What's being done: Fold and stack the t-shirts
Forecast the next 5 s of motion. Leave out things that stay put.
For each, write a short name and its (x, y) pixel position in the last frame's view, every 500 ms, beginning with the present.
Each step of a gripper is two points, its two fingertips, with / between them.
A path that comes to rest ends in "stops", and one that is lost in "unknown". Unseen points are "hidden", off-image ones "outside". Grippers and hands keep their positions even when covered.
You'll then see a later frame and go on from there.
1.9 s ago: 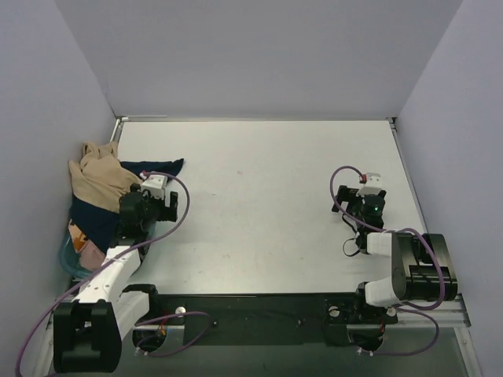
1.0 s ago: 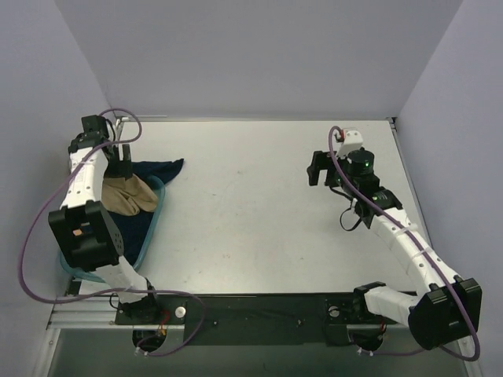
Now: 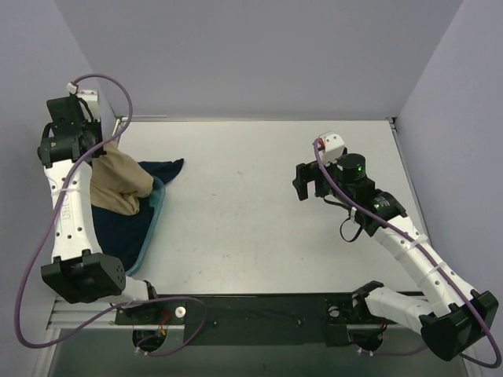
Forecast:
tan t-shirt: (115, 177) (200, 200) (274, 221) (274, 222) (230, 202) (275, 206) (296, 202) (297, 201) (297, 201) (266, 190) (277, 221)
robot's left gripper: (96, 148)/(96, 148) (220, 111)/(220, 111) (295, 154)/(295, 154) (270, 150)/(283, 165) (154, 135)/(178, 141) (146, 137)/(171, 147) (184, 157)/(203, 173) (180, 164)/(199, 180) (176, 164)/(195, 179) (164, 159)/(185, 172) (219, 182)/(230, 201)
robot's right gripper: (293, 182)/(321, 170) (268, 186)/(290, 161) (288, 192)/(312, 181) (290, 211)/(314, 210) (239, 184)/(241, 182) (287, 160)/(288, 159) (318, 174)/(345, 177) (271, 249)/(292, 232) (268, 242)/(271, 239) (265, 158)/(267, 157) (329, 164)/(331, 164)

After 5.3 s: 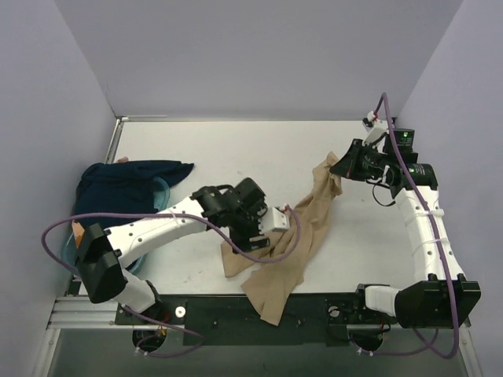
tan t-shirt: (286, 242) (286, 243) (286, 243) (292, 220) (306, 168) (284, 164) (269, 205) (279, 198) (278, 188) stops
robot's left gripper: (249, 229)/(251, 251) (273, 265)/(282, 282) (283, 280)/(288, 286) (262, 211)/(262, 211) (187, 76)/(187, 76) (140, 107)/(140, 107) (185, 128)/(185, 128) (225, 141)/(225, 141) (219, 127)/(223, 132) (203, 118)/(214, 130) (192, 219)/(194, 235)
robot's right gripper: (331, 169)/(333, 169) (342, 172)/(344, 172) (343, 171)/(345, 172) (361, 149)/(363, 149) (396, 71)/(399, 71) (388, 129)/(392, 127) (362, 112)/(365, 110) (325, 137)/(326, 137) (328, 118)/(332, 119) (338, 136)/(364, 145) (336, 218)/(357, 229)

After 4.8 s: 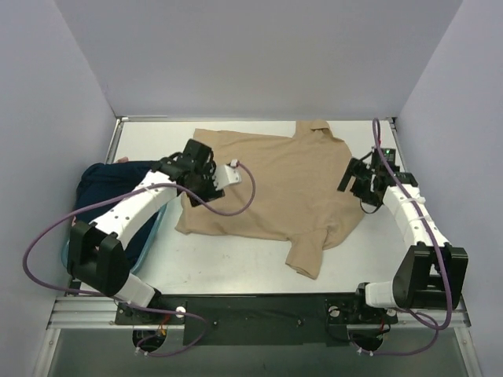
tan t-shirt: (277, 188) (277, 187) (277, 186) (273, 181) (272, 181) (273, 181) (277, 196) (277, 205) (277, 205) (277, 203) (277, 201)
robot's left gripper: (200, 185)/(204, 201) (191, 210)/(194, 226) (190, 216)/(190, 216) (190, 213)/(190, 213) (191, 215)/(191, 215) (187, 214)/(187, 214) (181, 226)/(181, 226) (185, 231)/(185, 231) (190, 211)/(190, 211) (191, 207)/(191, 207) (191, 202)/(191, 202)
robot's right gripper: (339, 189)/(362, 200) (339, 227)/(345, 232) (352, 214)/(354, 215) (324, 183)/(334, 186) (330, 221)/(352, 227) (329, 237)/(331, 237) (351, 248)/(354, 249) (339, 243)/(342, 243) (337, 219)/(340, 219) (334, 210)/(337, 210) (334, 202)/(336, 202)

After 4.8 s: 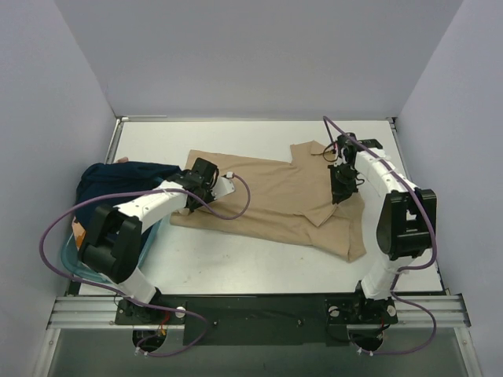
tan t-shirt: (277, 201) (277, 201) (276, 200) (276, 200) (276, 203) (276, 207) (274, 211) stops
robot's left gripper: (191, 201)/(191, 201) (185, 185)/(189, 191) (181, 193)/(184, 199) (182, 220)/(183, 223) (182, 230)/(182, 230) (181, 241)/(181, 241) (177, 247)/(177, 247) (175, 248)/(176, 254) (195, 213)/(198, 221) (191, 216)/(195, 223) (185, 213)/(189, 220)
robot's right gripper: (334, 203)/(336, 203) (329, 187)/(344, 188) (351, 215)/(368, 224) (345, 239)/(348, 242) (358, 224)/(360, 226) (364, 222)/(374, 232) (349, 249)/(351, 251) (362, 242)/(364, 247) (335, 236)/(337, 237) (319, 239)/(321, 239) (302, 213)/(304, 213)

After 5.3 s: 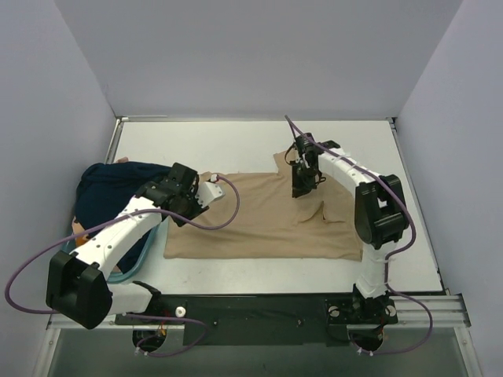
tan t-shirt: (272, 214) (272, 214) (272, 214) (272, 214) (272, 214) (272, 214) (272, 214) (272, 214) (272, 214) (275, 215) (292, 221)
robot's left gripper: (184, 212)/(188, 220) (193, 207)/(198, 214) (193, 207)/(198, 214) (192, 207)/(196, 214) (189, 206)/(193, 213) (177, 209)/(182, 215) (170, 230)/(175, 236) (168, 235)/(173, 241) (166, 239)/(168, 242) (180, 239)/(182, 242) (204, 245)/(205, 248)
robot's right gripper: (293, 196)/(296, 196) (321, 214)/(335, 211) (334, 217)/(336, 216) (341, 203)/(344, 202) (334, 192)/(345, 190) (298, 205)/(303, 204) (289, 204)/(291, 204) (297, 199)/(308, 198) (341, 229)/(342, 230) (353, 236)/(354, 239) (385, 253)/(386, 255)

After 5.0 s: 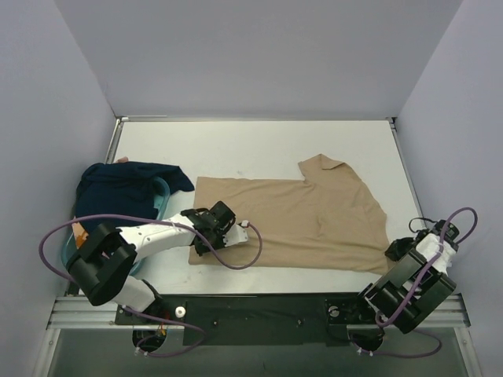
tan t-shirt: (293, 221) (293, 222) (293, 222) (293, 222) (293, 222) (293, 221) (292, 225) (289, 231) (290, 236) stops
robot's left gripper: (204, 246)/(205, 249) (208, 193)/(211, 198) (201, 169)/(207, 176) (198, 172)/(206, 180) (201, 173)/(207, 180) (202, 182)/(202, 182) (199, 185)/(199, 185) (196, 192)/(196, 192) (193, 202)/(193, 202) (194, 223)/(194, 223) (201, 198)/(202, 205)
robot's right gripper: (387, 252)/(387, 255) (364, 152)/(374, 160) (331, 164)/(342, 173) (329, 162)/(337, 172) (330, 159)/(331, 161) (328, 152)/(330, 153) (347, 183)/(348, 185) (358, 215)/(360, 217) (370, 226)/(371, 228) (373, 230)/(374, 233) (369, 223)/(370, 226)

